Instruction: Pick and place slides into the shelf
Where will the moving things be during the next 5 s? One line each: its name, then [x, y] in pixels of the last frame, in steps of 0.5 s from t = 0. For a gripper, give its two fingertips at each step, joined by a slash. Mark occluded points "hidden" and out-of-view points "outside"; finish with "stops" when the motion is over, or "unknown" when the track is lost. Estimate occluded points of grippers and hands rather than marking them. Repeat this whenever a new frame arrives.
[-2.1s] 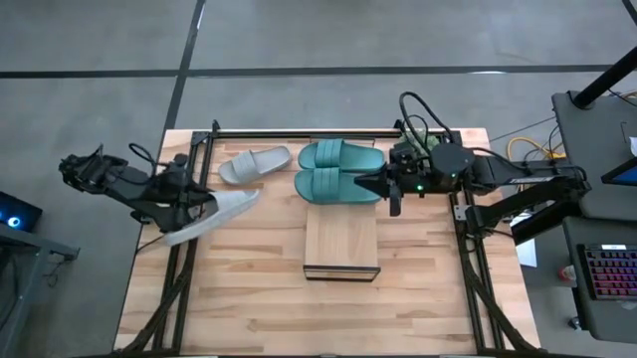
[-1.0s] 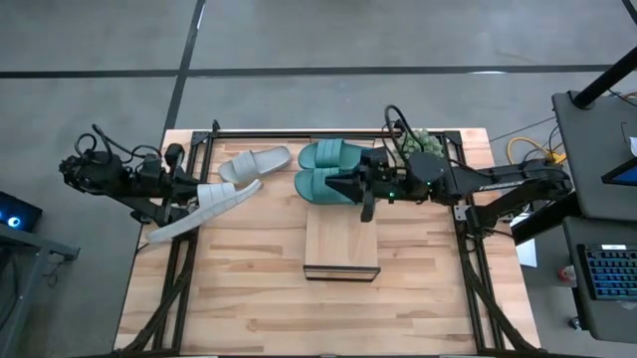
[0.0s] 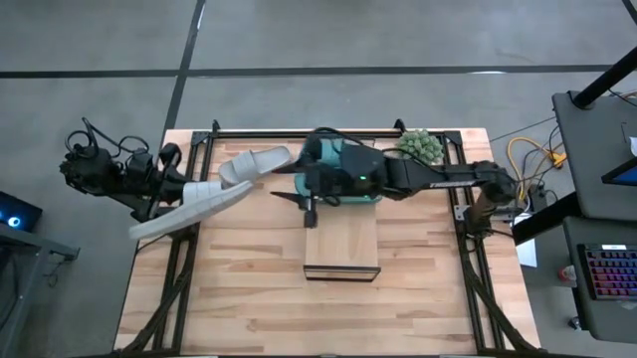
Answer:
light gray slide sandal: [193, 208] [190, 211] [191, 214] [196, 217] [196, 216] [194, 215] [193, 213] [191, 211] [193, 206] [211, 199] [229, 184]
robot's left gripper: [213, 192]/[213, 192] [211, 196]/[211, 196] [211, 199]/[211, 199] [218, 200]/[218, 200] [218, 195]/[218, 195] [215, 191]/[215, 191] [205, 185]/[205, 185] [207, 180]/[204, 190] [189, 161]/[181, 181] [161, 141]/[150, 157] [178, 141]/[169, 154]
robot's right gripper: [270, 192]/[272, 174] [252, 204]/[251, 186] [249, 200]/[248, 181] [247, 208]/[245, 190] [246, 207]/[245, 197] [246, 202]/[245, 201] [246, 201]/[246, 200] [244, 199]/[244, 199] [246, 201]/[246, 200] [260, 199]/[260, 198] [269, 189]/[269, 189]

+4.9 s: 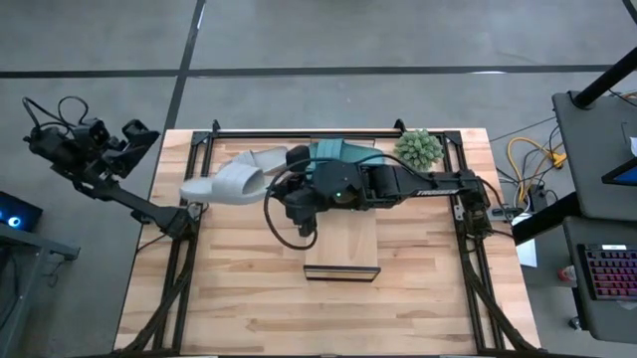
light gray slide sandal: [228, 187] [234, 175] [235, 173] [237, 171] [240, 171] [242, 170] [249, 164] [257, 148] [257, 143] [256, 142] [253, 147]
robot's left gripper: [173, 139]/[164, 154] [189, 146]/[179, 155] [197, 156]/[185, 153] [201, 158]/[191, 161] [210, 156]/[209, 170] [219, 157]/[221, 179] [218, 140]/[224, 162] [214, 141]/[220, 163] [220, 142]/[226, 163] [221, 137]/[229, 157] [220, 132]/[228, 152]
robot's right gripper: [269, 190]/[268, 190] [272, 182]/[271, 181] [272, 181]/[272, 181] [274, 179]/[274, 179] [277, 181]/[277, 180] [279, 182]/[279, 181] [286, 173]/[286, 172] [294, 156]/[294, 156] [293, 153]/[293, 152] [293, 153]/[293, 152] [292, 159]/[292, 159]

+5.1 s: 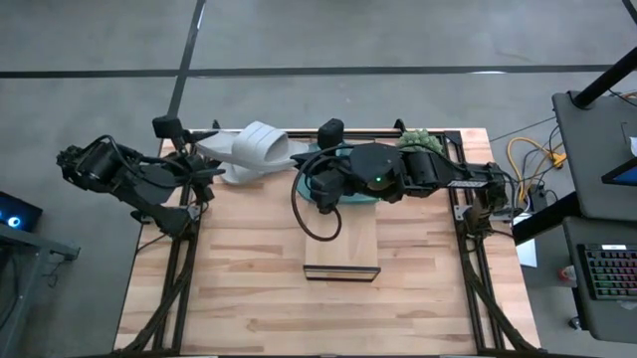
light gray slide sandal: [253, 148] [255, 146] [255, 139] [256, 132] [257, 130] [259, 132] [266, 138] [282, 150] [292, 161] stops
robot's left gripper: [220, 132]/[228, 152] [229, 145]/[230, 148] [234, 142]/[236, 145] [233, 138]/[234, 140] [229, 133]/[232, 136] [236, 141]/[238, 143] [239, 142]/[241, 145] [252, 151]/[254, 153] [264, 161]/[266, 163] stops
robot's right gripper: [292, 159]/[292, 159] [294, 160]/[294, 159] [305, 146]/[306, 142] [320, 148]/[322, 141] [339, 140]/[342, 134] [368, 165]/[368, 159] [366, 160]/[366, 158] [365, 148]/[363, 148] [361, 154]/[360, 160] [347, 164]/[348, 172] [330, 163]/[335, 169]

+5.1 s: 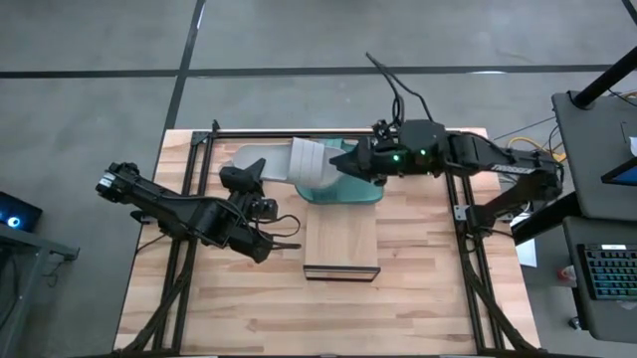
light gray slide sandal: [293, 163] [293, 163] [293, 162] [293, 162] [292, 161] [292, 161] [292, 161] [296, 157] [301, 154] [314, 153] [326, 165]
robot's left gripper: [264, 159]/[264, 161] [264, 159]/[265, 161] [265, 160]/[266, 161] [265, 160]/[266, 161] [265, 160]/[266, 161] [265, 159]/[266, 162] [261, 154]/[267, 164] [248, 148]/[256, 160] [233, 146]/[241, 159] [209, 132]/[222, 145] [206, 129]/[220, 143]
robot's right gripper: [330, 160]/[336, 166] [318, 151]/[327, 156] [310, 157]/[320, 161] [309, 157]/[316, 160] [312, 158]/[312, 158] [312, 158]/[312, 158] [311, 157]/[311, 157] [315, 153]/[315, 153] [319, 151]/[319, 151] [332, 150]/[332, 150] [350, 159]/[350, 159]

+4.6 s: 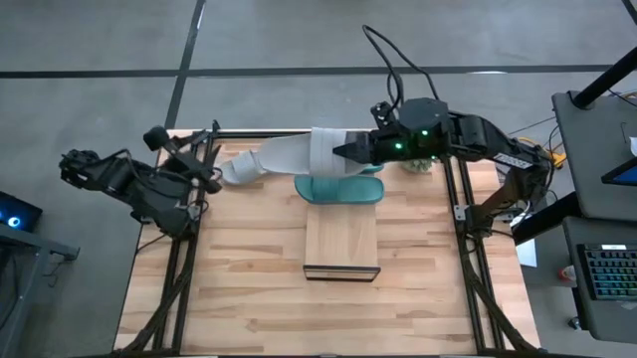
light gray slide sandal: [317, 153] [329, 168] [341, 182] [345, 199] [344, 219] [343, 238] [347, 240] [350, 243] stops
robot's right gripper: [335, 151]/[335, 151] [352, 162]/[352, 162] [366, 179]/[366, 179] [365, 201]/[365, 201] [368, 226]/[368, 226] [361, 236]/[361, 236] [366, 244]/[367, 244] [370, 246]/[370, 246] [371, 246]/[371, 246] [370, 249]/[370, 249] [372, 239]/[372, 239]

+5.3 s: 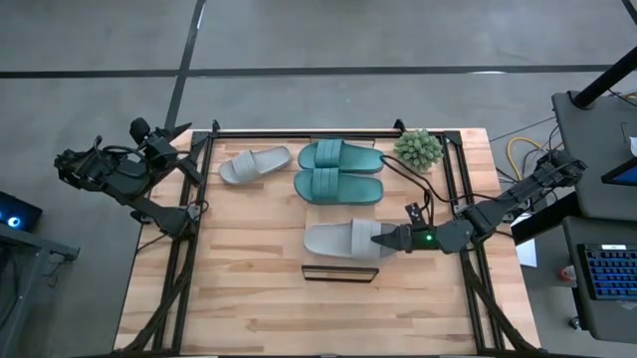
light gray slide sandal: [352, 240] [350, 243] [345, 246] [344, 247] [345, 254] stops
robot's right gripper: [371, 239]/[371, 239] [370, 243]/[370, 243] [363, 248]/[363, 248] [363, 250]/[363, 250] [365, 258]/[365, 258] [365, 262]/[365, 262] [366, 263]/[366, 263] stops

